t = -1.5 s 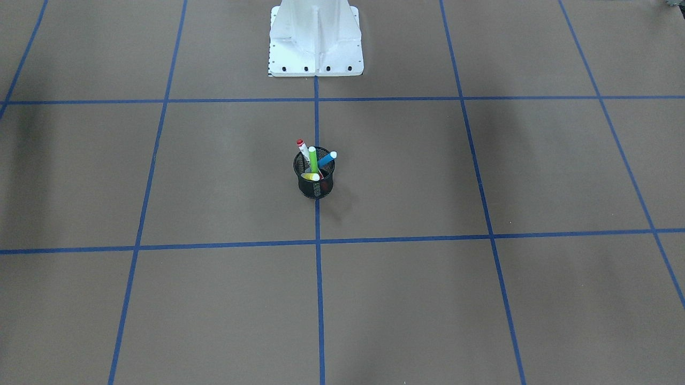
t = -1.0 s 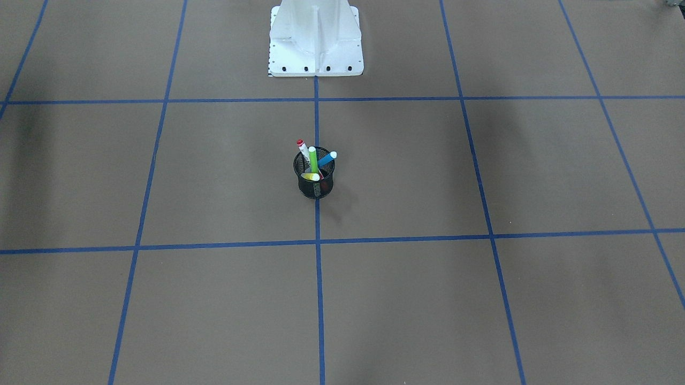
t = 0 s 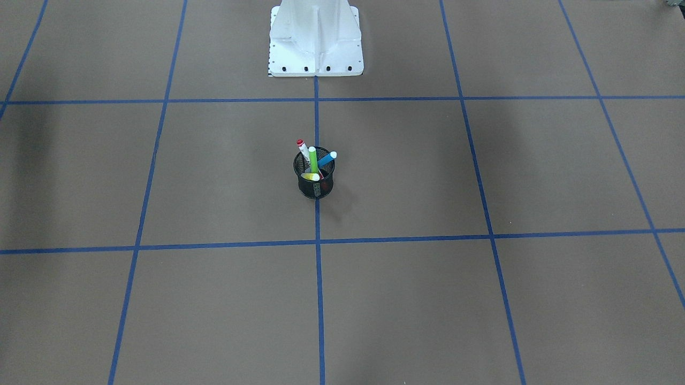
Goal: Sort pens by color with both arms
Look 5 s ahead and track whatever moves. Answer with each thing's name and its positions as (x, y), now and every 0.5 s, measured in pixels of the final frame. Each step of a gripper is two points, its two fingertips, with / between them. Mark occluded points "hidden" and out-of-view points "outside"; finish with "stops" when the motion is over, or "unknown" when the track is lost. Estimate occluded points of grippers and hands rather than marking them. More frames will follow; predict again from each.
robot's left gripper: outside outside/(667, 164) (637, 194)/(591, 185) (535, 182)/(489, 173) (447, 165)/(402, 156) (379, 172)/(337, 163) (350, 168)/(320, 160) (344, 163)/(321, 156) stops

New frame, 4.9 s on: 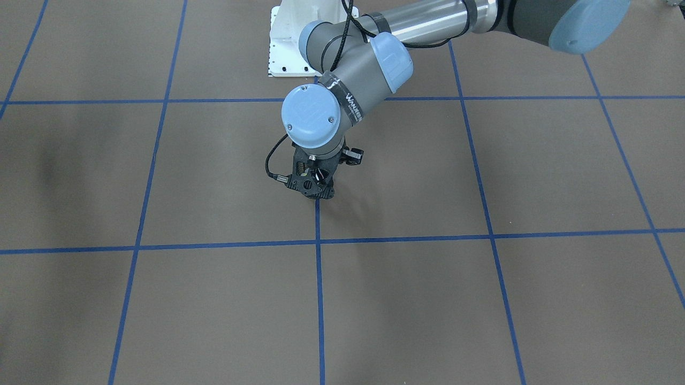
blue highlighter pen: hidden hidden hidden (318, 159) (319, 151) (320, 154) (323, 166) (313, 185) (276, 221) (239, 256) (236, 273)
robot's left gripper: (342, 160)/(324, 155) (340, 159)/(326, 155) (334, 154)/(327, 152) (333, 141)/(326, 139) (339, 121)/(331, 118) (349, 117)/(340, 114) (350, 124)/(340, 123) (336, 160)/(327, 161) (290, 196)/(280, 198) (246, 226)/(237, 228) (240, 241)/(232, 244)

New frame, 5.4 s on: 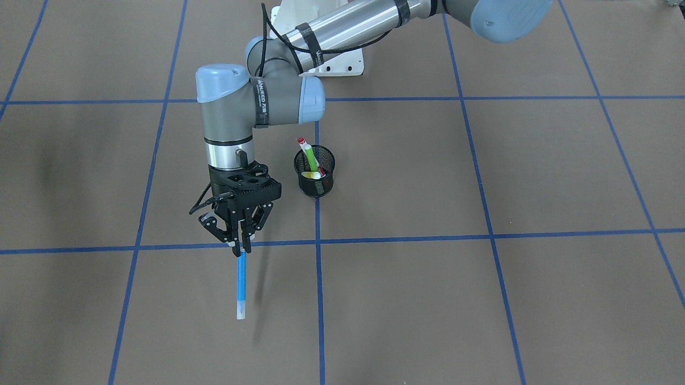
blue highlighter pen: (242, 283) (234, 281) (214, 284) (197, 287) (190, 289) stops
robot's left gripper: (246, 251)/(239, 254) (252, 252)/(243, 255) (258, 244)/(230, 252) (258, 231)/(212, 237) (320, 208)/(273, 211) (431, 191)/(382, 186) (537, 190)/(487, 179) (599, 190)/(546, 175) (603, 189)/(550, 175) stops
robot's right gripper: outside outside outside outside (11, 204)/outside (68, 192)/(16, 201) (157, 172)/(112, 171) (231, 151)/(195, 138) (271, 138)/(243, 122) (288, 139)/(269, 124) (300, 142)/(280, 127)

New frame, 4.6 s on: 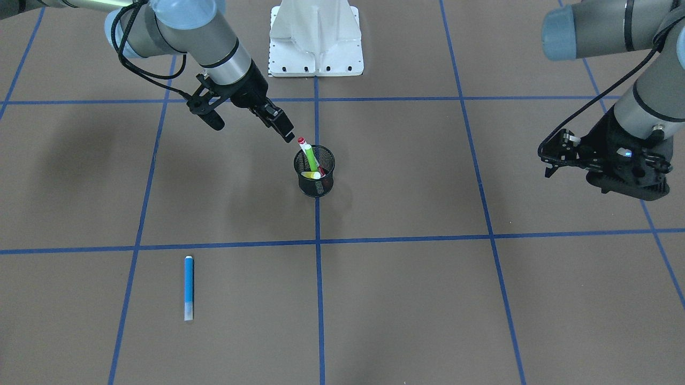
white marker with red cap: (312, 161) (312, 161) (312, 161) (312, 161) (313, 161) (313, 161) (314, 160) (319, 154) (314, 148) (294, 158) (266, 177)
robot's right gripper: (290, 140)/(272, 126) (301, 143)/(281, 128) (300, 148)/(283, 135) (301, 147)/(290, 138) (304, 146)/(295, 138) (305, 147)/(298, 141) (305, 143)/(302, 140) (309, 136)/(305, 133) (293, 123)/(289, 120) (271, 107)/(267, 104) (248, 135)/(243, 133)

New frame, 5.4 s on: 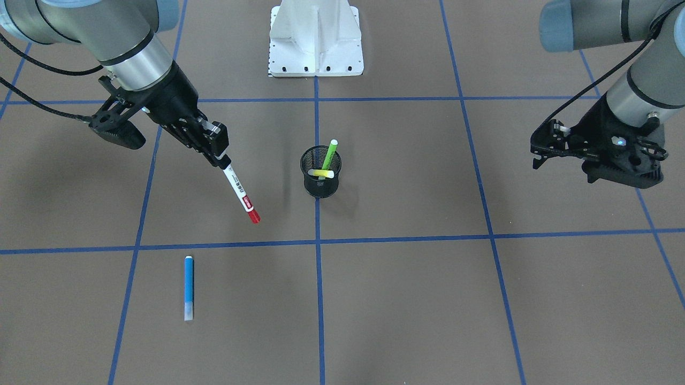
white marker with red cap: (242, 194) (227, 235) (216, 267) (217, 278) (217, 290) (219, 289) (235, 288) (240, 288) (233, 288) stops
robot's left gripper: (588, 179)/(537, 165) (587, 178)/(536, 165) (586, 179)/(535, 166) (585, 179)/(534, 165) (578, 179)/(528, 165) (576, 179)/(526, 165) (575, 179)/(526, 165) (562, 179)/(513, 167) (502, 172)/(456, 164) (444, 167)/(401, 158) (403, 164)/(363, 157)
robot's right gripper: (226, 166)/(220, 164) (216, 211)/(209, 209) (211, 243)/(203, 241) (219, 259)/(211, 257) (221, 263)/(213, 261) (221, 260)/(214, 258) (237, 257)/(203, 252) (237, 256)/(193, 251) (210, 262)/(164, 258) (166, 262)/(118, 258) (126, 262)/(75, 261)

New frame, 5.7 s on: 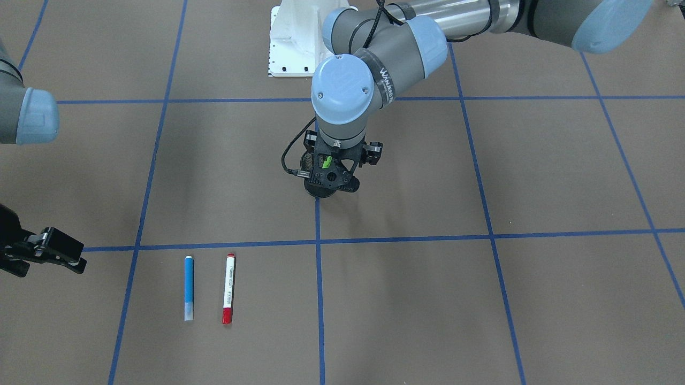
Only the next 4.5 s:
green highlighter pen: (326, 163) hidden (327, 163) (328, 161) (329, 152) (331, 145) (333, 137) (318, 178) (298, 227) (270, 275)
robot's left gripper: (361, 163)/(327, 157) (351, 155)/(325, 149) (345, 150)/(323, 145) (342, 148)/(328, 144) (337, 141)/(330, 139) (336, 112)/(329, 110) (342, 104)/(334, 103) (330, 145)/(321, 145) (300, 199)/(291, 199) (274, 245)/(265, 245)

